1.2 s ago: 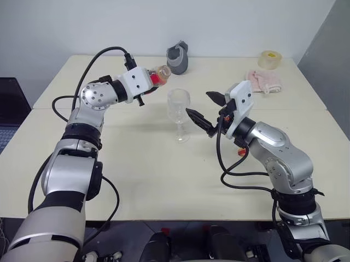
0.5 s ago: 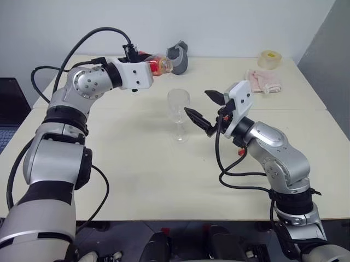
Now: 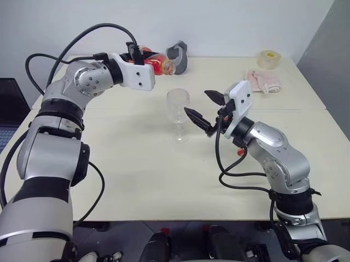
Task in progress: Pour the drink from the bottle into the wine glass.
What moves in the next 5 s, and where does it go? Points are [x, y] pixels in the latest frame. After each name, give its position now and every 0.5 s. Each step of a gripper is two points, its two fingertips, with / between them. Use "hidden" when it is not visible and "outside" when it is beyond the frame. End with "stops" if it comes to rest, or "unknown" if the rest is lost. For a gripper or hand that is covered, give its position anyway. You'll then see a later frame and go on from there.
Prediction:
clear plastic bottle of red drink: [149, 61] [148, 61] [147, 60] [146, 57] [145, 55] [145, 54] [145, 53] [144, 48] [128, 30] [116, 66] [121, 113]
left gripper: [150, 71]/[159, 54] [148, 71]/[159, 55] [146, 70]/[159, 55] [145, 68]/[157, 52] [144, 65]/[156, 49] [143, 65]/[155, 48] [144, 64]/[156, 46] [146, 57]/[151, 40] [137, 31]/[119, 24] [124, 62]/[103, 61] [126, 106]/[107, 106]
right gripper: [184, 107]/[204, 91] [182, 108]/[203, 92] [181, 109]/[201, 92] [181, 109]/[201, 92] [181, 109]/[201, 92] [181, 110]/[201, 92] [181, 110]/[201, 93] [183, 113]/[202, 96] [186, 120]/[205, 101] [192, 138]/[207, 116] [191, 147]/[205, 122]

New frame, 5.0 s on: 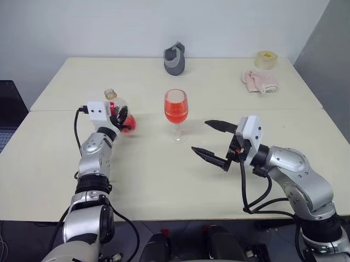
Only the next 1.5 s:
clear plastic bottle of red drink: [121, 113] [124, 112] [125, 112] [131, 111]
left gripper: [126, 106]/[107, 106] [135, 106]/[102, 106] [130, 121]/[96, 121] [144, 133]/[108, 132]
right gripper: [191, 147]/[205, 122] [190, 144]/[205, 119] [197, 150]/[211, 126] [230, 138]/[253, 129]

